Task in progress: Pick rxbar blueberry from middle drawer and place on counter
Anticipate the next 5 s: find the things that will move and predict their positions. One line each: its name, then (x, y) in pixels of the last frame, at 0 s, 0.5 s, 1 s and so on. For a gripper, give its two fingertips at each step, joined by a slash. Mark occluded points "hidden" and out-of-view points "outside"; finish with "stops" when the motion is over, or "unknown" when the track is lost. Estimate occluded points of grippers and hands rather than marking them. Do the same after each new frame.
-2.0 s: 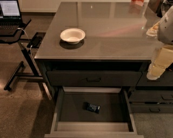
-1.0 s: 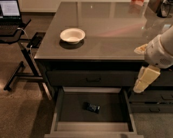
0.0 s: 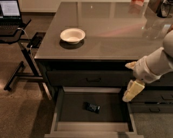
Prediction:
robot gripper: (125, 100)/(126, 65) (118, 108)/(122, 75) (111, 116)/(118, 84) (108, 115)/(116, 85) (106, 115)/(114, 85) (103, 115)/(111, 86) (101, 116)/(106, 90) (98, 119)/(103, 94) (98, 119)/(103, 94) (95, 120)/(101, 95) (93, 120)/(99, 97)

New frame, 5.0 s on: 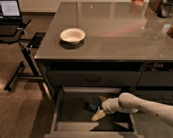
blue snack bar: (92, 108) (92, 108) (92, 108) (92, 108) (92, 109) (92, 109) (92, 109) (93, 109) (97, 106) (104, 101) (112, 91)
robot gripper: (93, 120)/(99, 97) (92, 120)/(98, 98) (92, 120)/(98, 99) (92, 119)/(97, 100) (92, 115)/(95, 103) (92, 112)/(94, 105) (92, 112)/(94, 105) (92, 113)/(94, 105) (97, 109)/(99, 102) (103, 105)/(105, 97) (111, 95)/(113, 86)

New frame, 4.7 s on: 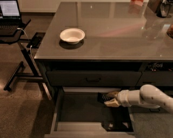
blue snack bar: (106, 99) (115, 86) (118, 82) (119, 84) (122, 80) (120, 62) (114, 46) (107, 35) (105, 36) (105, 38) (104, 39)
robot gripper: (105, 103)/(107, 95) (114, 90)/(116, 81) (117, 86)/(119, 77) (119, 88)/(121, 78) (121, 86)/(123, 75) (119, 68)/(121, 56) (113, 52)/(115, 39) (107, 40)/(109, 29) (105, 40)/(107, 30) (104, 42)/(106, 32) (104, 43)/(106, 33)

